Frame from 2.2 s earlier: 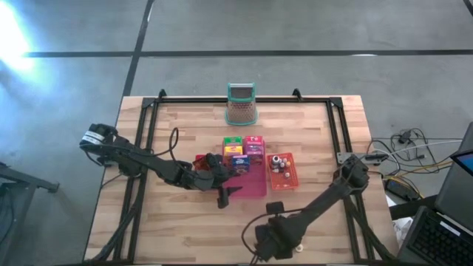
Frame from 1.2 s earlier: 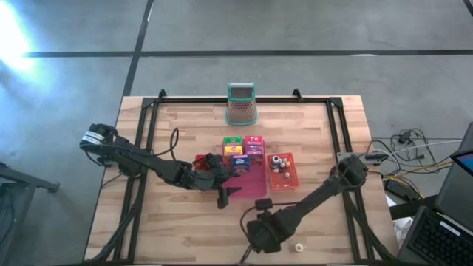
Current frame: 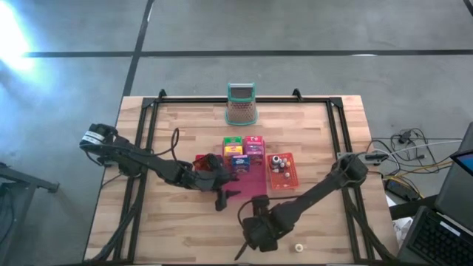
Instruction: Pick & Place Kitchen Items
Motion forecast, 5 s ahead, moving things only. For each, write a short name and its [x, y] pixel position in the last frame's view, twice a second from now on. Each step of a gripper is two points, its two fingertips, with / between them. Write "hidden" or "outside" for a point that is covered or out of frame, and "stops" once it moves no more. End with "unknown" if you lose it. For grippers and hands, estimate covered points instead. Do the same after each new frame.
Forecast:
robot's left gripper: [239, 179]/[241, 191] [240, 197]/[241, 210] [253, 208]/[258, 220] [254, 214]/[260, 224] [253, 222]/[257, 232] [250, 225]/[253, 235] [251, 221]/[256, 234] [253, 216]/[258, 228] [254, 216]/[260, 228] [253, 216]/[258, 227] [253, 218]/[256, 224]
robot's right gripper: [257, 228]/[256, 218] [275, 195]/[277, 186] [288, 171]/[292, 161] [291, 167]/[295, 158] [293, 163]/[297, 152] stops

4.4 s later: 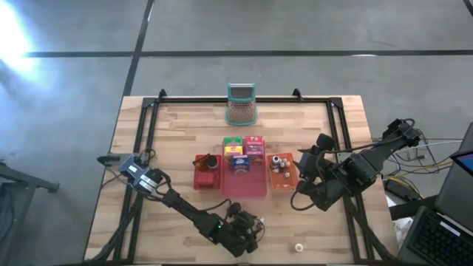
small purple bottle with white cap: [260, 224] [256, 218] [252, 213] [248, 208] [244, 208] [244, 208] [254, 211] [259, 209] [260, 208] [261, 208] hidden
robot's left gripper: [253, 216]/[259, 227] [254, 218]/[257, 225] [250, 218]/[252, 222] [243, 204]/[245, 208] [240, 211]/[240, 216] [244, 207]/[243, 212] [255, 211]/[254, 216] [261, 204]/[260, 209] [261, 205]/[260, 210] [261, 203]/[259, 212] [246, 180]/[248, 193]
robot's right gripper: [294, 160]/[298, 151] [294, 159]/[297, 152] [294, 160]/[298, 152] [291, 165]/[294, 158] [269, 201]/[268, 195] [260, 215]/[259, 209] [263, 217]/[260, 206] [262, 216]/[260, 206] [262, 212]/[261, 208] [262, 212]/[261, 209] [275, 187]/[275, 183]

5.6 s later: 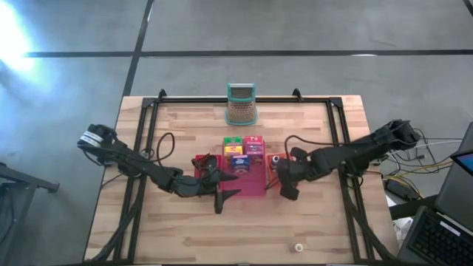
robot's left gripper: [238, 177]/[241, 189] [238, 177]/[241, 189] [238, 177]/[241, 189] [238, 177]/[241, 189] [238, 177]/[241, 189] [238, 177]/[240, 189] [224, 185]/[225, 199] [192, 170]/[191, 184] [184, 155]/[186, 168] stops
robot's right gripper: [283, 177]/[283, 174] [282, 173]/[283, 170] [280, 176]/[281, 173] [280, 177]/[281, 173] [278, 177]/[280, 171] [279, 177]/[280, 169] [281, 194]/[281, 188] [290, 212]/[290, 208] [297, 222]/[297, 218] [297, 244]/[297, 238] [298, 251]/[298, 246]

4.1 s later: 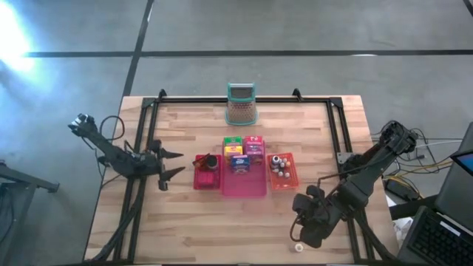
robot's right gripper: [298, 223]/[298, 220] [297, 248]/[297, 241] [300, 248]/[301, 242] [302, 254]/[304, 243] [302, 250]/[303, 241] [302, 250]/[303, 242] [300, 252]/[301, 244] [300, 251]/[302, 241] [302, 251]/[303, 243] [300, 252]/[300, 247] [299, 249]/[299, 247]

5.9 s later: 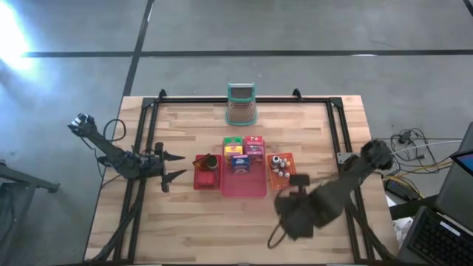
robot's right gripper: [291, 205]/[291, 204] [289, 180]/[289, 179] [289, 180]/[289, 179] [287, 179]/[287, 178] [284, 182]/[284, 181] [282, 181]/[282, 180] [281, 182]/[281, 180] [284, 183]/[285, 175] [292, 173]/[292, 168] [293, 161]/[293, 161] [296, 153]/[296, 153]

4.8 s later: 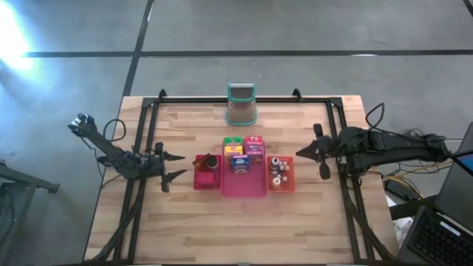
robot's right gripper: [295, 155]/[295, 155] [303, 153]/[303, 153] [303, 153]/[303, 153] [300, 145]/[300, 145] stops

